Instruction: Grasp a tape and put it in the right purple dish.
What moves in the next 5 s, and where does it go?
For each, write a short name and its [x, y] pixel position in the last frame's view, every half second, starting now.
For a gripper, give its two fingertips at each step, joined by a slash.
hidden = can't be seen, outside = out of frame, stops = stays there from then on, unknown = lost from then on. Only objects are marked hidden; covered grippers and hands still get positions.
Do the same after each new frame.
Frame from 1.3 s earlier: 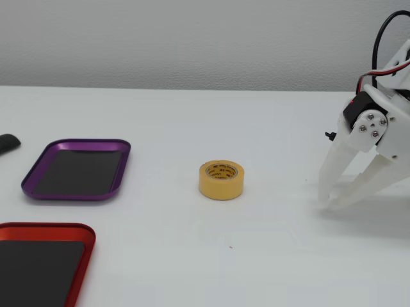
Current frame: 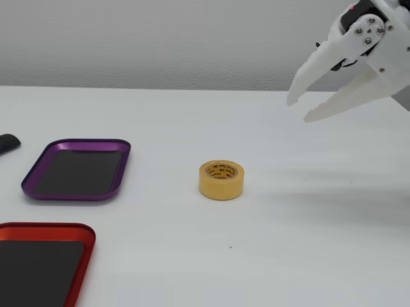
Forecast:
yellow tape roll: [222, 180] [222, 180] [222, 180] [222, 180] [226, 181] [223, 147] [191, 62] [153, 35] [120, 87] [87, 139] [60, 169]
white robot gripper: [290, 104]/[306, 120] [261, 131]/[287, 144] [232, 157]/[269, 168] [216, 177]/[258, 186] [227, 185]/[259, 192] [231, 154]/[247, 162] [194, 71]/[205, 85] [152, 40]/[161, 56] [130, 79]/[139, 92] [108, 117]/[117, 128] [100, 129]/[110, 139]

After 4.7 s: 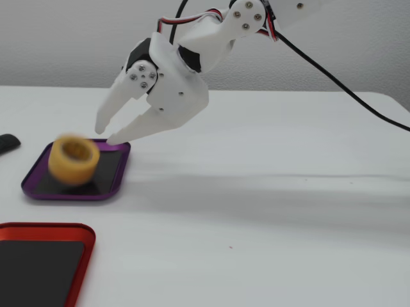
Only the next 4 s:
yellow tape roll: [74, 160] [60, 169] stops
white robot gripper: [99, 132]/[108, 142] [112, 98]/[135, 119] [172, 52]/[212, 91] [261, 75]/[299, 115] [288, 171]/[321, 195] [318, 191]/[327, 200] stops

